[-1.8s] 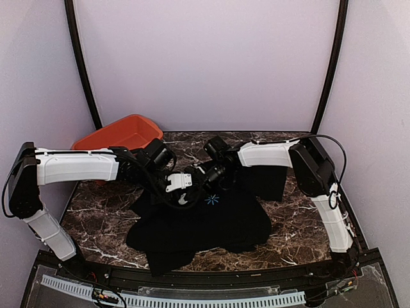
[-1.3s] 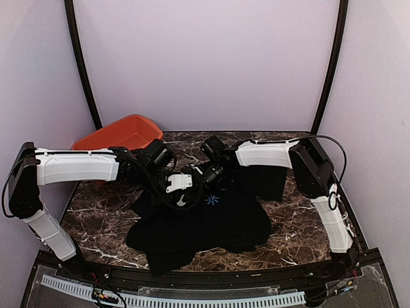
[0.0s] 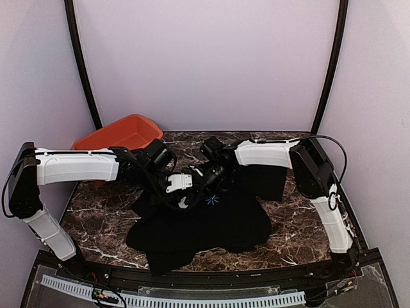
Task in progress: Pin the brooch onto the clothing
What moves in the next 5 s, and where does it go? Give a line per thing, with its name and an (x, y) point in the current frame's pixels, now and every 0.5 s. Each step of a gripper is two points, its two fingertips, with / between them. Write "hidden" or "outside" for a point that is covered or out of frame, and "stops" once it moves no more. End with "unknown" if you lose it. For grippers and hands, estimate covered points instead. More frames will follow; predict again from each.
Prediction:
round brooch: (183, 202) (180, 203) (177, 208) (181, 215) (183, 215) (186, 215) (186, 213) stops
robot's left gripper: (178, 198)/(178, 199) (178, 199)/(178, 199) (177, 201)/(177, 201) (178, 200)/(178, 204) (181, 199)/(182, 208) (184, 201)/(184, 211) (186, 203)/(186, 213) (186, 203)/(186, 212) (185, 196)/(185, 208) (184, 188)/(185, 201) (185, 194)/(185, 205)
robot's right gripper: (187, 204)/(187, 204) (183, 206)/(184, 206) (181, 209)/(181, 209) (186, 216)/(186, 216) (190, 216)/(190, 216) (190, 215)/(190, 215) (190, 215)/(190, 215) (190, 213)/(190, 213) stops

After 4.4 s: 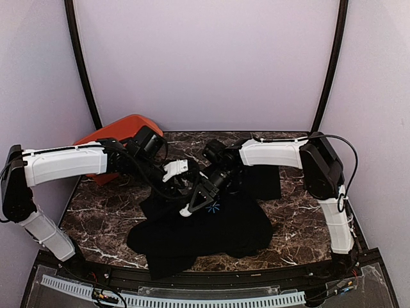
robot's left gripper: (184, 188)/(185, 201) (184, 194)/(185, 205) (185, 195)/(185, 206) (185, 196)/(185, 205) (186, 197)/(186, 206) (187, 196)/(186, 206) stops

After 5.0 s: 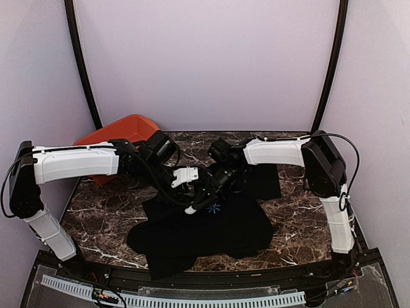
round brooch: (190, 209) (191, 205) (191, 203) (190, 203) (190, 204) (191, 204) (190, 203) (191, 204) (196, 203) (199, 202) (201, 200)
robot's left gripper: (188, 193)/(189, 206) (186, 190)/(188, 201) (185, 188)/(187, 199) (185, 189)/(187, 200) (186, 190)/(188, 202) (185, 190)/(187, 201) (185, 189)/(187, 201) (188, 186)/(190, 199) (192, 182)/(194, 198) (199, 194)/(199, 196) (200, 191)/(200, 192)
robot's right gripper: (194, 207)/(194, 207) (195, 205)/(195, 205) (194, 203)/(194, 203) (194, 204)/(194, 204) (194, 204)/(194, 204) (194, 205)/(194, 205) (194, 204)/(194, 204) (195, 205)/(195, 205) (199, 203)/(199, 203) (203, 203)/(203, 203) (205, 198)/(205, 198)

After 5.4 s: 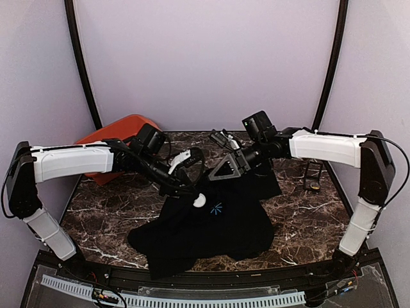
round brooch: (199, 200) (197, 186) (196, 182) (195, 179) (195, 182) (197, 190) (199, 197) (200, 196) (200, 197) stops
robot's left gripper: (197, 192)/(197, 193) (193, 179)/(193, 180) (191, 174)/(191, 174) (191, 172)/(191, 173) (190, 173)/(191, 174) (186, 166)/(190, 175) (193, 183)/(193, 193) (195, 190)/(194, 199) (194, 193)/(194, 197) (195, 189)/(195, 196) (196, 189)/(195, 195)
robot's right gripper: (210, 179)/(209, 180) (212, 180)/(213, 179) (203, 180)/(204, 177) (198, 180)/(199, 179) (195, 179)/(195, 179) (198, 192)/(198, 192) (199, 193)/(199, 193) (199, 195)/(199, 195) stops

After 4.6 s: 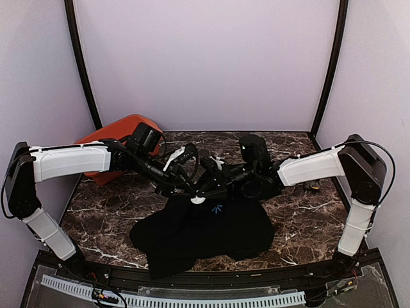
round brooch: (198, 198) (198, 199) (199, 200) (200, 202) (199, 205) (199, 207) (199, 208) (200, 210) (201, 209) (203, 204) (205, 212)
robot's left gripper: (196, 189)/(195, 195) (196, 190)/(195, 195) (196, 194)/(196, 199) (197, 197)/(197, 201) (196, 200)/(197, 205) (197, 202)/(197, 208) (196, 203)/(196, 207) (196, 206)/(196, 210) (197, 205)/(197, 210) (193, 195)/(194, 207) (188, 188)/(190, 201)
robot's right gripper: (198, 196)/(198, 196) (198, 196)/(198, 196) (198, 198)/(198, 198) (199, 200)/(199, 200) (199, 204)/(199, 204) (198, 205)/(198, 205) (199, 205)/(199, 205) (199, 208)/(199, 208) (200, 207)/(200, 207) (203, 201)/(203, 201) (207, 206)/(210, 207)

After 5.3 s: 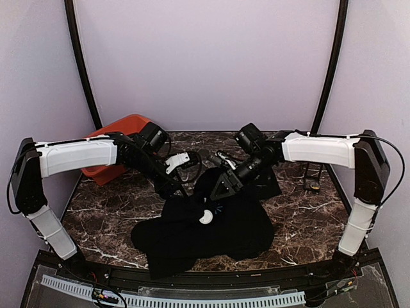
round brooch: (206, 217) (208, 222) (208, 222) (214, 223) (204, 202) (192, 180) (187, 175) stops
black T-shirt: (211, 219) (211, 219) (211, 219) (215, 216) (217, 206) (215, 198) stops
robot's left gripper: (181, 183)/(186, 197) (179, 199)/(184, 210) (182, 202)/(186, 211) (184, 204)/(184, 204) (174, 188)/(174, 188) (162, 157)/(162, 157) (157, 160)/(158, 161) (152, 153)/(162, 160) (172, 152)/(186, 161) (172, 164)/(185, 173) (164, 159)/(178, 167)
robot's right gripper: (213, 197)/(218, 195) (211, 176)/(223, 173) (206, 181)/(214, 179) (223, 173)/(223, 173) (249, 160)/(249, 160) (252, 157)/(252, 157) (248, 154)/(255, 154) (245, 151)/(257, 149) (205, 193)/(218, 187) (198, 204)/(211, 199) (214, 214)/(227, 208)

